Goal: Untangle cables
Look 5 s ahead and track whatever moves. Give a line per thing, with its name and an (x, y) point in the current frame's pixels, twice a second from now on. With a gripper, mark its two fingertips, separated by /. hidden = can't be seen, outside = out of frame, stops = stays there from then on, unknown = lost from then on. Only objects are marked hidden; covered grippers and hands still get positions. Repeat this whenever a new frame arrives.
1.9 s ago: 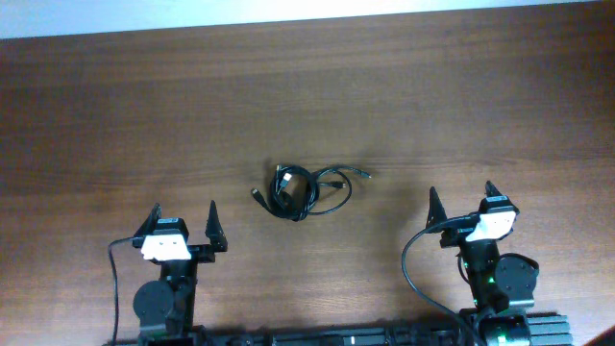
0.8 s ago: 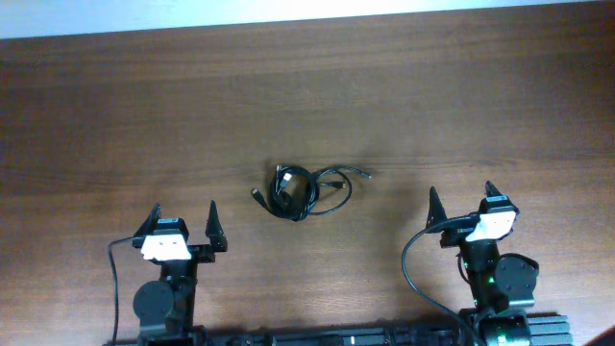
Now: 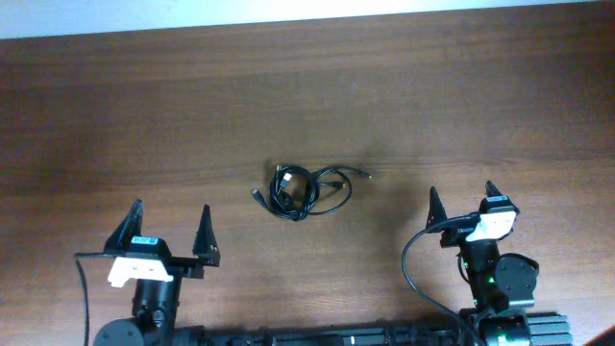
black cable: (309, 190) (309, 190) (309, 190) (309, 190) (311, 188) (304, 151) (298, 155) (279, 162) (298, 166) (296, 178) (296, 178)
black cable with gold plug: (300, 191) (300, 191) (300, 191) (300, 191) (302, 189) (300, 157) (293, 161) (270, 170) (275, 182) (288, 182) (293, 179)
black cable: (292, 192) (292, 192) (292, 192) (292, 192) (296, 191) (298, 160) (291, 164) (269, 175) (274, 189) (287, 185) (293, 180)
robot's left gripper: (142, 200)/(204, 204) (177, 171)/(232, 186) (268, 163)/(310, 191) (288, 161)/(323, 183) (294, 147)/(303, 170) (268, 152)/(268, 152) (259, 150)/(260, 150) (240, 170)/(240, 170) (242, 179)/(242, 179) (259, 172)/(259, 172) (249, 166)/(280, 176)
robot's right gripper: (434, 189)/(485, 183) (435, 189)/(485, 183) (435, 188)/(485, 183) (436, 188)/(486, 183) (436, 188)/(486, 183) (436, 188)/(486, 183) (397, 202)/(423, 186) (300, 169)/(305, 162) (339, 151)/(343, 148) (312, 200)/(316, 177) (301, 189)/(302, 188)

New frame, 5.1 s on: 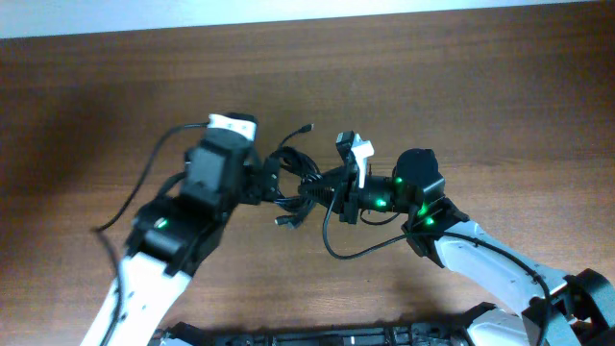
black cable: (296, 178) (294, 177) (256, 170) (253, 170) (252, 170) (250, 170) (249, 170) (248, 170) (243, 165) (285, 161) (279, 162)
black cable with gold plug: (294, 178) (292, 176) (255, 171) (252, 171) (250, 171) (248, 171) (247, 170) (246, 170) (237, 163) (273, 166) (269, 165)
black cable: (293, 180) (291, 178) (254, 173) (252, 173) (250, 173) (248, 173) (247, 172) (245, 173) (236, 164) (272, 166) (268, 165)
robot's left gripper: (217, 155)/(272, 163) (249, 196)/(278, 174) (234, 169)/(236, 169) (228, 168)/(230, 167) (226, 167)/(228, 167) (226, 164)/(228, 163) (226, 167)/(228, 166) (222, 167)/(224, 167) (217, 166)/(218, 165) (253, 162)/(254, 161) (244, 145)/(246, 145)
robot's right gripper: (302, 187)/(302, 186) (302, 181)/(302, 181) (300, 191)/(312, 162) (283, 183)/(311, 145) (285, 188)/(314, 152) (261, 204)/(274, 182) (258, 196)/(266, 179) (267, 184)/(267, 184) (285, 174)/(302, 149) (334, 132)/(335, 132) (352, 119)/(397, 121)

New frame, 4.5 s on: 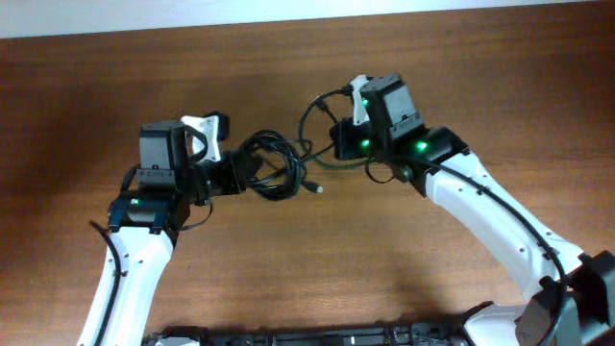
black cable: (285, 161) (279, 162) (273, 163) (265, 162) (254, 159) (266, 161) (271, 161) (272, 161) (271, 161) (270, 156) (269, 151)
black cable with gold plug: (273, 166) (269, 165) (265, 163) (258, 161) (249, 157) (259, 159) (264, 161) (263, 161) (258, 161) (254, 157) (251, 153)
black cable: (272, 166) (268, 165) (264, 163) (258, 161) (248, 157) (258, 159) (263, 161) (262, 162) (256, 161) (252, 157) (249, 153)
robot's left gripper: (253, 162)/(254, 161) (244, 145)/(246, 145) (244, 148)/(246, 149) (237, 151)/(239, 151) (228, 150)/(230, 150) (240, 152)/(242, 152) (242, 158)/(244, 158) (257, 160)/(258, 160) (236, 155)/(238, 155) (221, 154)/(223, 154) (225, 151)/(227, 151)
robot's right gripper: (334, 132)/(335, 132) (352, 119)/(397, 121) (352, 119)/(397, 121) (352, 119)/(396, 122) (270, 188)/(282, 166) (370, 129)/(373, 129) (291, 166)/(294, 156) (378, 101)/(379, 101) (324, 172)/(327, 136) (353, 140)/(353, 140) (324, 137)/(357, 128)

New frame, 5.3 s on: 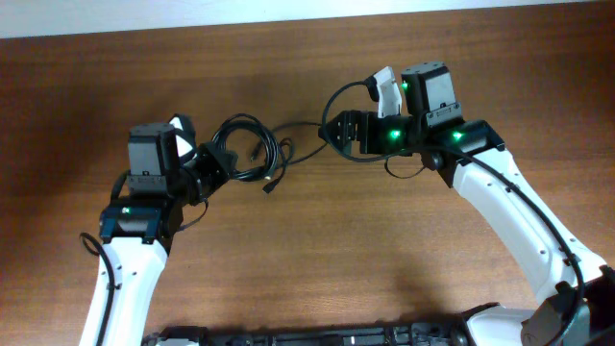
black cable: (268, 148) (273, 147) (278, 145) (283, 145) (289, 145) (300, 140) (321, 148) (342, 155) (349, 165) (353, 175) (352, 170)
black cable with gold plug: (249, 150) (260, 148) (272, 146) (282, 145) (288, 145) (296, 143) (299, 149) (302, 155) (317, 164) (335, 173) (354, 174)
black cable: (247, 150) (259, 148) (270, 146) (281, 145) (287, 146) (301, 146) (330, 154) (359, 162) (362, 168) (359, 174) (355, 166)
robot's left gripper: (232, 155)/(233, 154) (230, 156)/(231, 154) (241, 161)/(262, 160) (255, 163)/(273, 153) (275, 159)/(275, 159) (208, 177)/(242, 151) (280, 161)/(282, 160) (179, 185)/(184, 179) (296, 189)/(326, 172) (303, 169)/(322, 165) (246, 200)/(246, 200)
robot's right gripper: (322, 132)/(355, 134) (300, 165)/(330, 146) (276, 159)/(277, 158) (294, 142)/(294, 142) (304, 143)/(304, 142) (311, 140)/(312, 139) (305, 148)/(305, 147) (363, 151)/(364, 151) (357, 126)/(363, 124) (341, 140)/(374, 156) (360, 95)/(360, 95)

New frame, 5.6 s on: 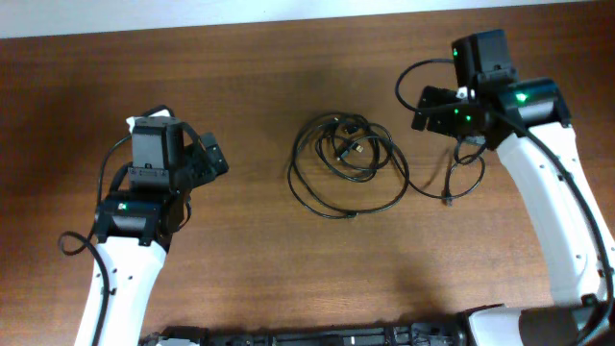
black cable: (350, 159) (350, 160) (350, 165) (350, 170) (334, 179) (315, 188) (311, 190) (311, 190) (323, 153) (366, 128) (424, 137)
black cable with gold plug: (377, 173) (376, 174) (373, 177) (371, 179) (362, 188) (353, 198) (351, 200) (351, 200) (333, 189) (300, 173) (263, 159)
black cable: (350, 152) (350, 154) (351, 158) (352, 162) (334, 173) (312, 185) (307, 187) (307, 187) (295, 168) (266, 156) (227, 160)
robot's left gripper: (163, 165)/(211, 144) (165, 166)/(214, 147) (165, 167)/(214, 147) (165, 173)/(214, 153) (166, 179)/(214, 160) (206, 181)/(249, 163) (203, 180)/(247, 163) (203, 181)/(247, 163) (204, 162)/(247, 146) (256, 140)/(292, 153) (156, 177)/(190, 160)
robot's right gripper: (425, 116)/(476, 130) (358, 153)/(372, 154) (332, 173)/(339, 167) (338, 181)/(338, 181) (314, 138)/(315, 138) (294, 137)/(306, 127) (342, 139)/(370, 131) (349, 152)/(370, 143) (356, 75)/(357, 75) (371, 75)/(371, 75) outside

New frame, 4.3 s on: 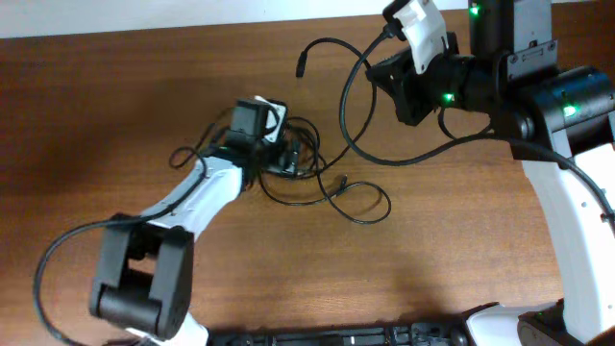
black cable: (332, 125) (416, 131) (397, 150) (386, 160) (397, 163) (455, 121) (465, 100) (418, 76) (402, 98) (458, 113) (605, 144)
black cable with gold plug: (319, 181) (273, 162) (263, 159) (270, 161) (282, 165) stops
black cable: (286, 154) (237, 159) (227, 161) stops
robot's left gripper: (253, 137)/(294, 146) (160, 172)/(195, 160) (152, 180)/(191, 160) (152, 180)/(191, 160) (152, 180)/(191, 160) (152, 180)/(191, 160) (152, 180)/(191, 160) (152, 180)/(191, 160) (152, 180)/(191, 160) (155, 182)/(194, 162) (138, 169)/(186, 143)
robot's right gripper: (370, 73)/(371, 73) (596, 39)/(596, 40) (570, 100)/(571, 101) (372, 131)/(404, 156) (427, 133)/(428, 133) (573, 87)/(573, 87) (436, 52)/(436, 52) (476, 59)/(476, 59) (348, 107)/(371, 90) (374, 116)/(375, 116) outside

